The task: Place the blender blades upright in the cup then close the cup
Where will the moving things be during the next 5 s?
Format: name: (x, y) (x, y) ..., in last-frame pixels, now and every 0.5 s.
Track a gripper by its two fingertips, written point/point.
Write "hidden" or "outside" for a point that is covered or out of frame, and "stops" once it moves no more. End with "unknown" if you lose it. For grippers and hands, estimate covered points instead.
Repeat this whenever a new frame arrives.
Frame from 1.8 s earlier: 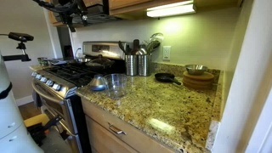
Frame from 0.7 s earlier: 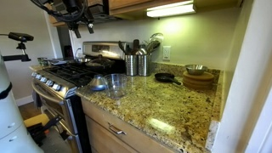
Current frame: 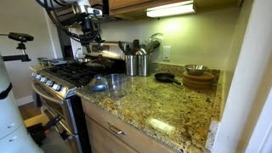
grey blender blades: (117, 83) (117, 83) (117, 83) (117, 83) (117, 83) (117, 83) (117, 83) (117, 83) (116, 80) (115, 68) (115, 63)
gripper: (102, 50)/(91, 52) (103, 51)/(92, 53) (110, 58)/(99, 59) (115, 66)/(105, 65) (120, 71)/(110, 70) (122, 76)/(112, 74) (122, 78)/(113, 77) (120, 79)/(116, 79) (119, 77)/(116, 77) (118, 66)/(114, 66) (116, 57)/(113, 57)

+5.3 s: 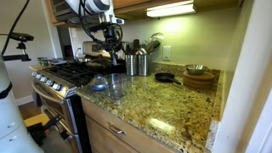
grey blender blades: (115, 60) (116, 72) (115, 75) (114, 78) (114, 81) (114, 84) (114, 85) (114, 86) (113, 87) stops
gripper: (117, 58)/(113, 59) (118, 69)/(115, 68) (117, 72)/(114, 71) (116, 74)/(113, 74) (116, 76)/(113, 76) (116, 80)/(113, 80) (116, 82)/(113, 81) (116, 83)/(113, 82) (118, 82)/(111, 80) (118, 77)/(109, 75) (113, 77)/(105, 74)

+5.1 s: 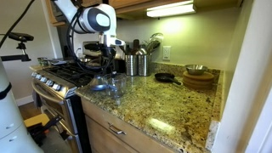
grey blender blades: (112, 88) (112, 87) (111, 87) (111, 87) (111, 87) (111, 87) (111, 87) (111, 87) (110, 87) (110, 86) (110, 81)
gripper: (113, 77)/(105, 74) (113, 78)/(107, 74) (112, 78)/(107, 75) (113, 77)/(108, 74) (115, 77)/(111, 74) (115, 81)/(112, 77) (113, 81)/(110, 79) (111, 84)/(108, 81) (111, 85)/(108, 83) (109, 87)/(108, 86) (109, 83)/(108, 83)

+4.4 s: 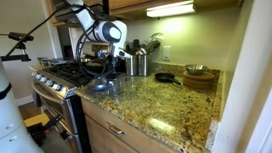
grey blender blades: (110, 87) (110, 82) (110, 77) (111, 70) (118, 60) (128, 60) (135, 69) (133, 80) (129, 87) (126, 91) (126, 91)
gripper: (109, 87)/(108, 86) (109, 85)/(109, 84) (110, 79)/(109, 79) (111, 71)/(110, 70) (116, 59)/(115, 59) (131, 60)/(130, 59) (134, 70)/(133, 69) (130, 81)/(130, 80) (127, 86)/(127, 84) (124, 91)/(126, 87) (126, 89)/(129, 81)

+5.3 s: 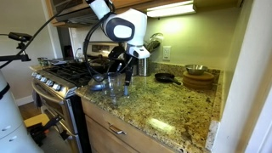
gripper: (127, 85)/(129, 77) (127, 87)/(129, 79) (131, 87)/(131, 79) (134, 84)/(133, 78) (133, 84)/(133, 80) (128, 84)/(128, 79) (124, 83)/(124, 81) (123, 85)/(123, 81) (123, 84)/(123, 83) (123, 85)/(123, 84) (126, 85)/(126, 85)

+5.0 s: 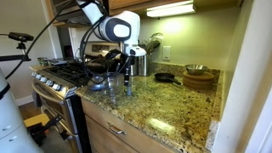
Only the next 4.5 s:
grey blender blades: (129, 90) (130, 90) (130, 90) (130, 90) (130, 91) (130, 92) (130, 92) (132, 89) (134, 82) (130, 66)
gripper: (126, 85)/(126, 85) (129, 84)/(129, 83) (130, 81)/(130, 80) (131, 83)/(130, 78) (131, 86)/(129, 80) (130, 88)/(130, 85) (131, 86)/(131, 85) (131, 85)/(131, 85) (134, 77)/(134, 76) (131, 65)/(131, 64)

